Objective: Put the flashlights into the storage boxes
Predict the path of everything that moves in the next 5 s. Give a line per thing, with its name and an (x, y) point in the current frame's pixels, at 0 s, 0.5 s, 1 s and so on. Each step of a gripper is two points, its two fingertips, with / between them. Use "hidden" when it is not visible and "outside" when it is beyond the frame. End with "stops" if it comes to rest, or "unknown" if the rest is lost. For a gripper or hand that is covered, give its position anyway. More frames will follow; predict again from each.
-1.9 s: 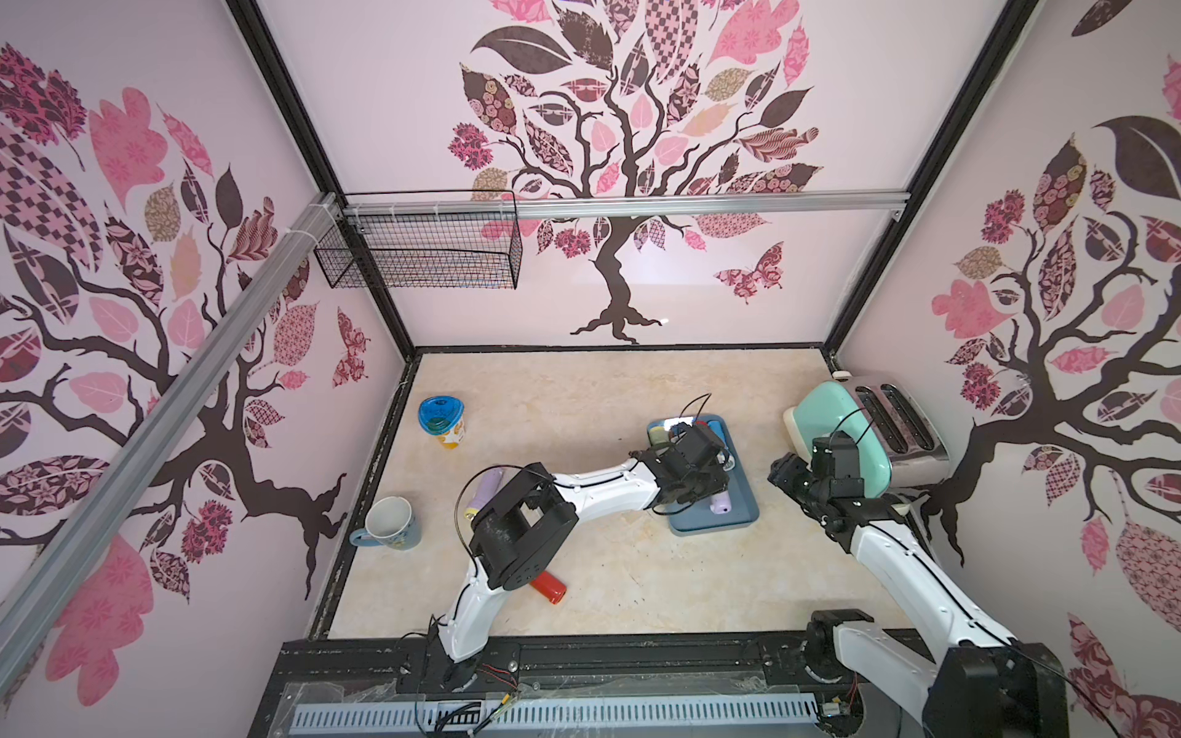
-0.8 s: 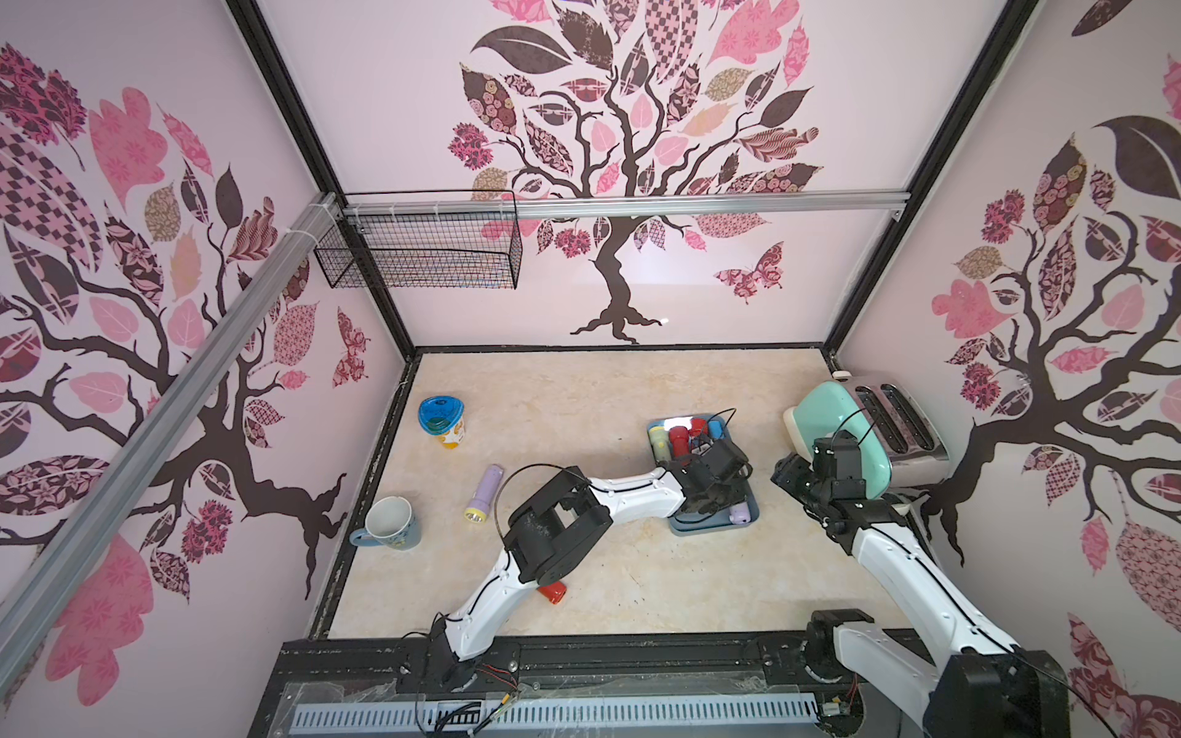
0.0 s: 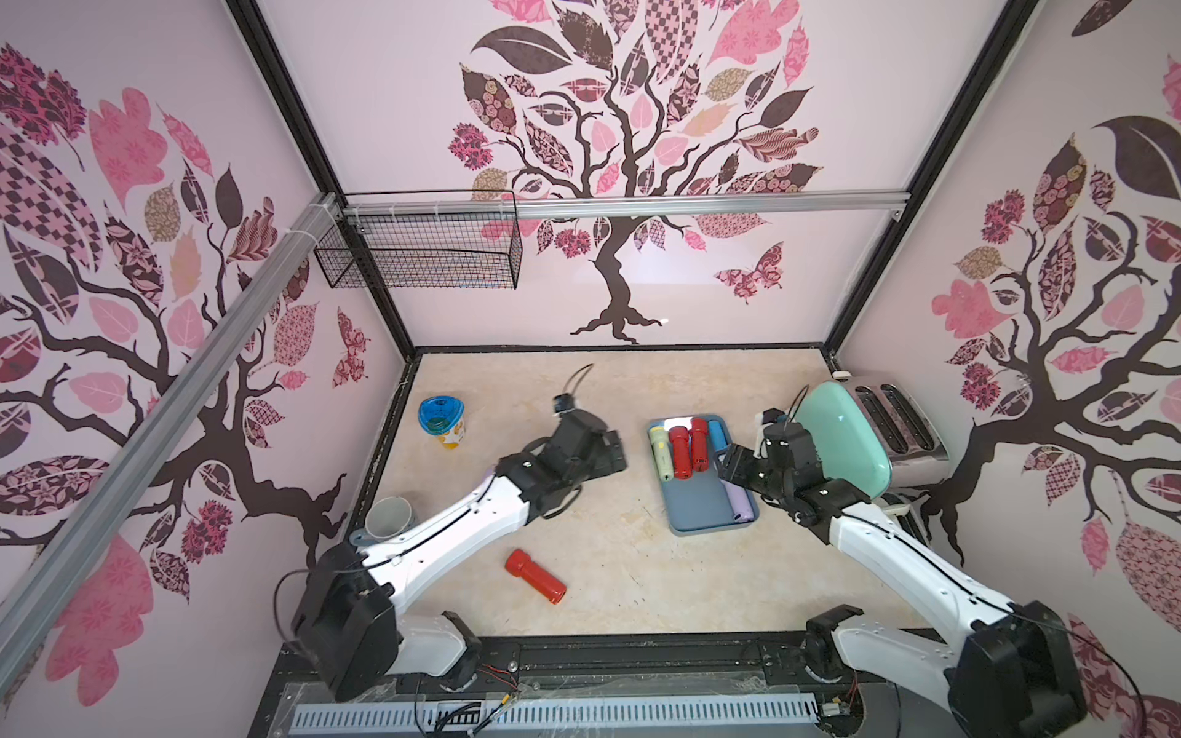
red flashlight: (537, 576) (537, 576) (537, 576) (537, 576) (537, 576) (537, 576) (537, 576) (540, 568) (567, 539) (596, 491) hidden
robot's left gripper: (579, 457)/(623, 446) (469, 521)/(513, 501) (472, 517)/(517, 501) (471, 518)/(516, 501) (477, 515)/(522, 500) (469, 464)/(514, 442) (432, 476)/(474, 443) (444, 489)/(484, 457) (448, 488)/(487, 456) (459, 498)/(495, 467) (472, 502)/(503, 476)
robot's right gripper: (715, 455)/(738, 464) (678, 482)/(700, 489) (662, 475)/(683, 483) (656, 466)/(677, 472) (655, 466)/(678, 470) (600, 516)/(621, 509) (553, 576)/(574, 556) (536, 591)/(557, 568) (560, 551)/(574, 539) (606, 483)/(621, 478) (685, 490)/(702, 489)

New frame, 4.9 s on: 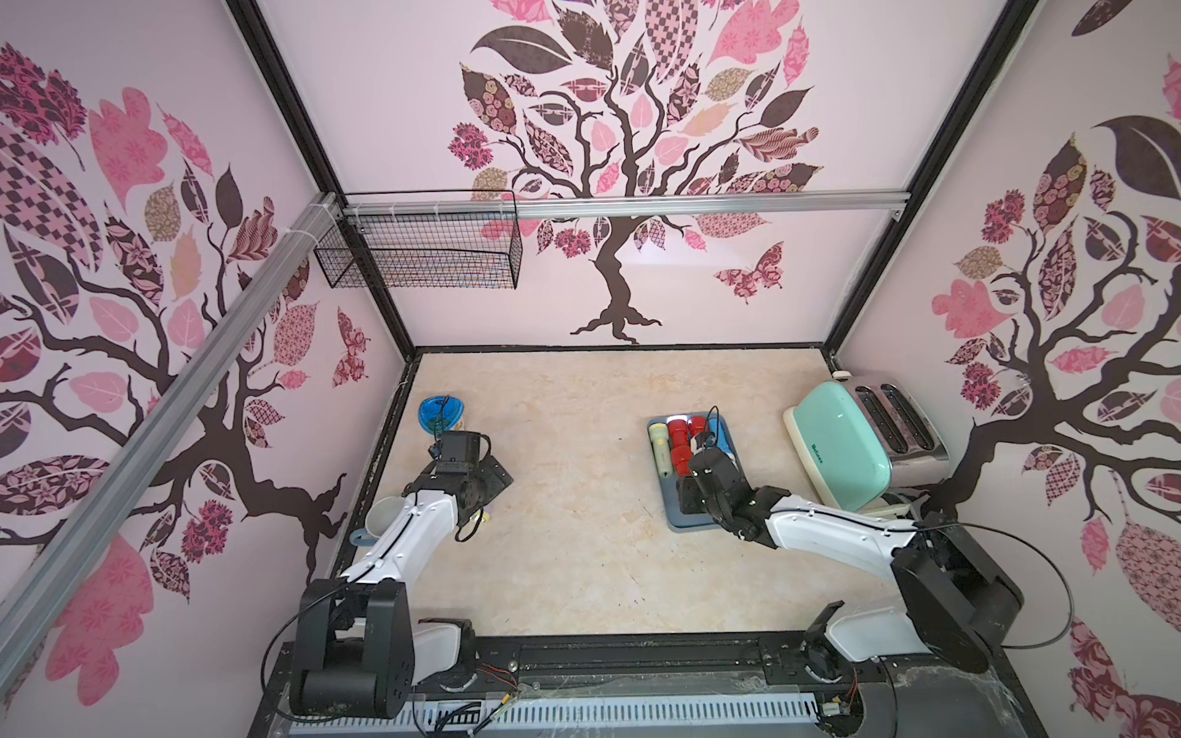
purple flashlight with yellow head: (485, 491) (485, 491) hidden hidden (509, 483) (563, 493) (627, 495) (674, 496) stops
robot's left gripper: (471, 503)/(502, 476) (468, 499)/(499, 473) (466, 506)/(503, 485) (478, 507)/(509, 489) (499, 496)/(513, 487) (558, 498)/(573, 493) (659, 489)/(675, 488) (672, 493)/(688, 492) (671, 496)/(695, 494) (631, 467)/(677, 473) (572, 465)/(620, 475)
robot's right gripper: (678, 484)/(695, 483) (698, 488)/(716, 488) (704, 489)/(723, 490) (702, 484)/(726, 486) (704, 482)/(728, 484) (720, 477)/(744, 482) (752, 474)/(779, 485) (753, 476)/(780, 487) (751, 474)/(780, 486) (748, 471)/(794, 488) (739, 452)/(785, 465)

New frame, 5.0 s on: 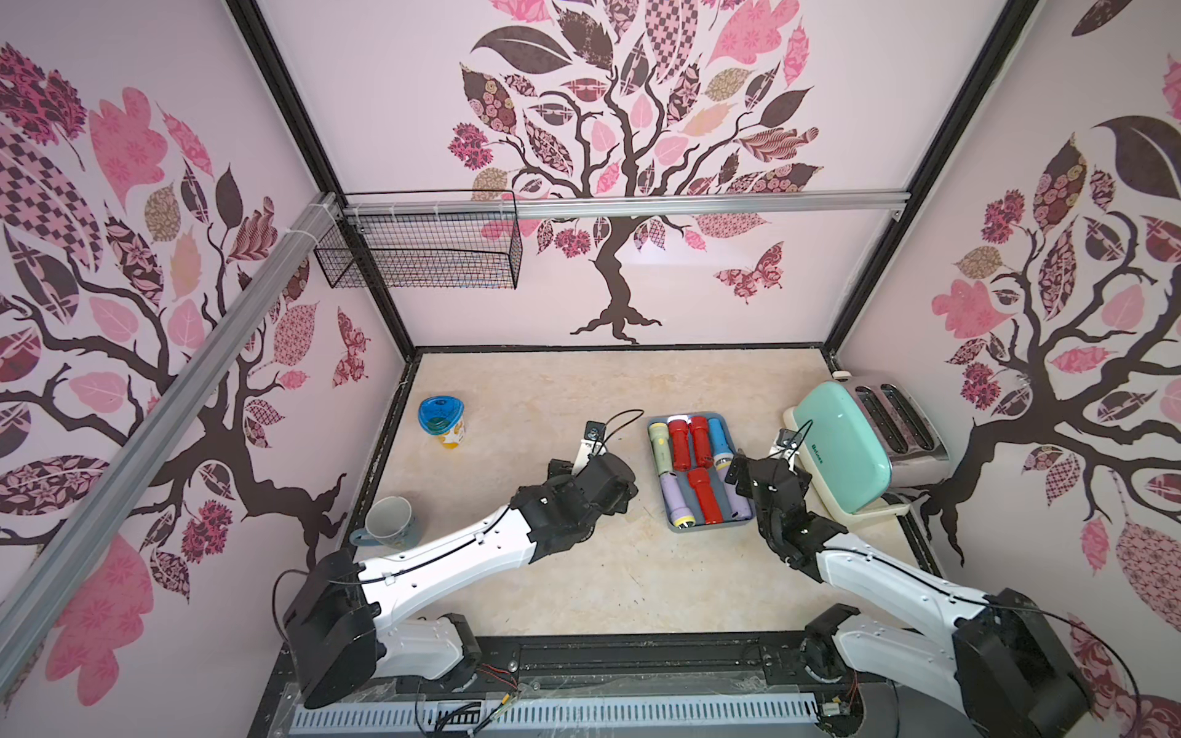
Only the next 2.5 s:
robot's left gripper: (572, 465)/(620, 475) (469, 452)/(516, 439) (441, 441)/(490, 433) (447, 451)/(493, 445) stops
robot's right gripper: (739, 452)/(785, 465) (778, 428)/(827, 444) (766, 440)/(812, 451) (748, 414)/(793, 420) (762, 439)/(806, 447) (752, 435)/(795, 439)

